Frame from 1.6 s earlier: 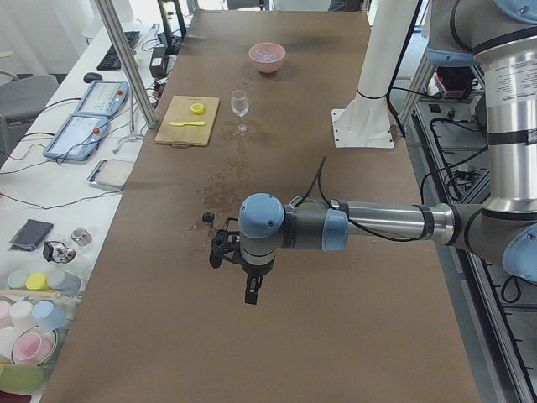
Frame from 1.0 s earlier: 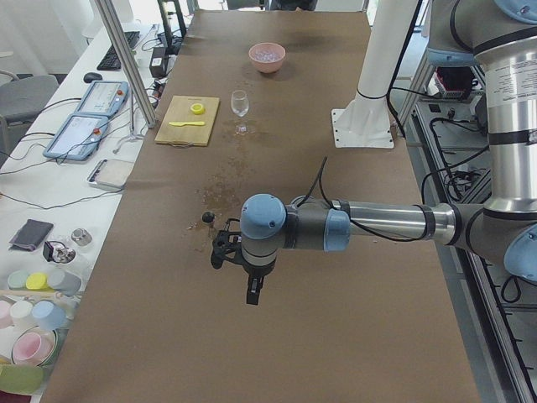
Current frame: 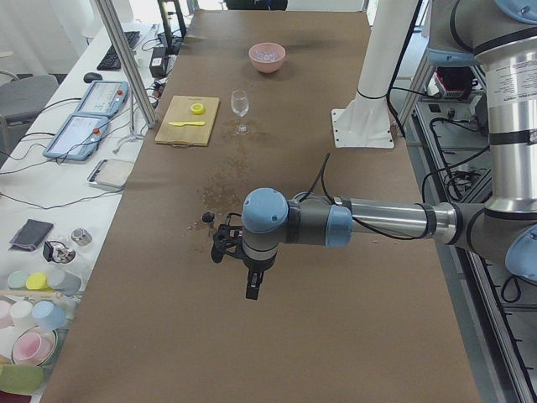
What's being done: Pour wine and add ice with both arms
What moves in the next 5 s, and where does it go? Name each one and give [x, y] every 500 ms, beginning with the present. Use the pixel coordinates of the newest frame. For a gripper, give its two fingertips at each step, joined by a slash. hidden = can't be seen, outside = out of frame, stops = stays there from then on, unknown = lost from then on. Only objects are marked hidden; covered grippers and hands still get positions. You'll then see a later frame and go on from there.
robot's left gripper: [253, 293]/[260, 261] [247, 287]/[254, 256] [228, 278]/[240, 248] [203, 267]/[221, 240] [196, 254]/[211, 226] [196, 232]/[202, 203] [199, 219]/[199, 194] [206, 213]/[199, 193] [196, 217]/[188, 198] [196, 223]/[188, 204] [203, 228]/[195, 210]

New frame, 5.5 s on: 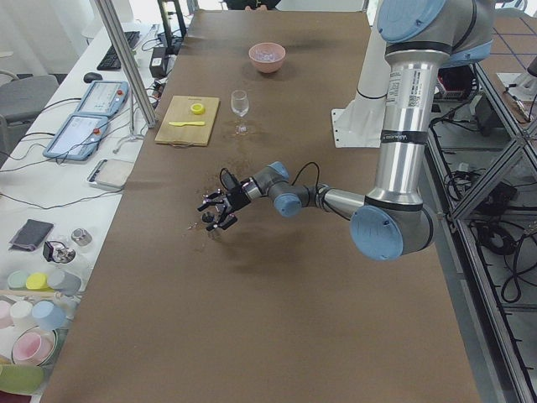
small metal jigger: [211, 224] [211, 224] [211, 224] [211, 224] [211, 224] [210, 223] [210, 223] [210, 222] [209, 203] [215, 182] [229, 160]
robot's left gripper: [206, 230]/[199, 212] [210, 236]/[202, 218] [211, 238]/[203, 221] [210, 238]/[203, 222] [206, 234]/[203, 226] [205, 232]/[202, 225] [205, 232]/[202, 224] [204, 229]/[202, 224] [202, 211]/[201, 206] [207, 183]/[209, 179] [226, 158]/[230, 154]

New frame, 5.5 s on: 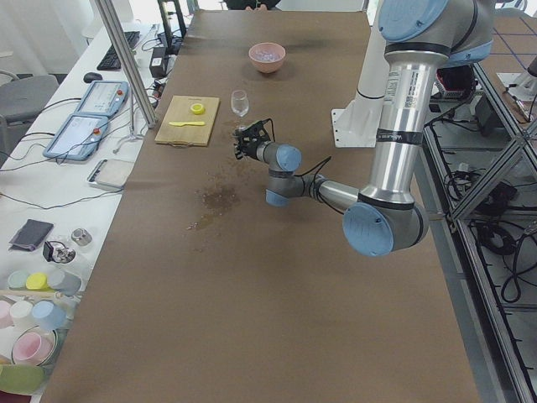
small metal jigger: [241, 140] [244, 132] [245, 119] [245, 108] [245, 103] [246, 101] [249, 100] stops
robot's left gripper: [235, 146]/[240, 142] [242, 134]/[247, 132] [240, 120]/[246, 118] [241, 106]/[246, 104] [240, 105]/[245, 103] [243, 104]/[248, 102] [248, 105]/[252, 103] stops

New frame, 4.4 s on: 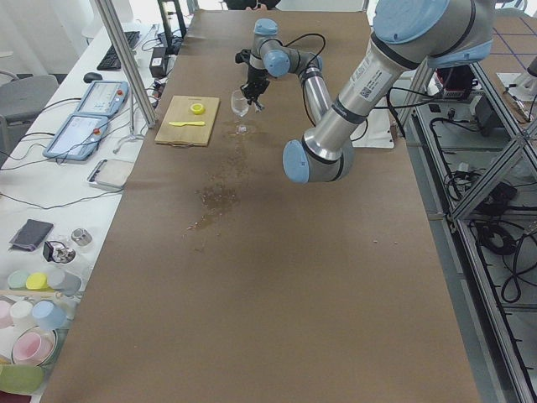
small metal jigger: [253, 99] [252, 99] [252, 99] [251, 99] [249, 99] [247, 99] [244, 97] [243, 97] [239, 99] [231, 104] [224, 111]
robot's left gripper: [250, 105]/[254, 104] [250, 104]/[254, 103] [249, 103]/[254, 102] [248, 103]/[253, 102] [245, 104]/[250, 104] [243, 103]/[248, 103] [240, 101]/[245, 101] [238, 100]/[243, 100] [235, 100]/[240, 101] [227, 107]/[232, 106] [221, 117]/[225, 114]

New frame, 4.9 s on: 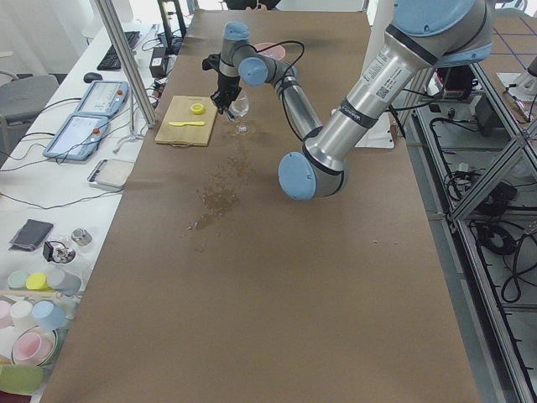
small metal jigger: [225, 109] [222, 121] [219, 133] [206, 149] [202, 184] [202, 226] [202, 235] stops
robot's left gripper: [221, 115]/[226, 112] [224, 123]/[228, 119] [214, 139]/[216, 134] [201, 153]/[201, 147] [196, 198]/[195, 193] [198, 239]/[196, 234] [196, 241]/[195, 236] [199, 244]/[196, 227] [199, 238]/[198, 218] [205, 233]/[207, 213] [213, 225]/[217, 205]

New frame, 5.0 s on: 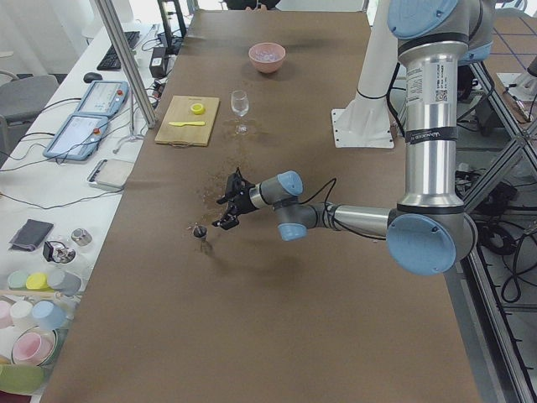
robot's left gripper: [213, 224]/[218, 204] [215, 217]/[223, 197] [219, 215]/[230, 196] [214, 245]/[231, 226] [218, 292]/[235, 267] [238, 298]/[249, 268] [245, 301]/[252, 271] stops
robot's right gripper: [260, 10]/[258, 2] [260, 10]/[258, 3] [260, 10]/[258, 3] [261, 11]/[259, 3] [261, 11]/[259, 3] [261, 11]/[259, 3] [258, 11]/[255, 3] [256, 23]/[254, 15] [263, 47]/[262, 38] [267, 58]/[267, 48] [269, 59]/[268, 51]

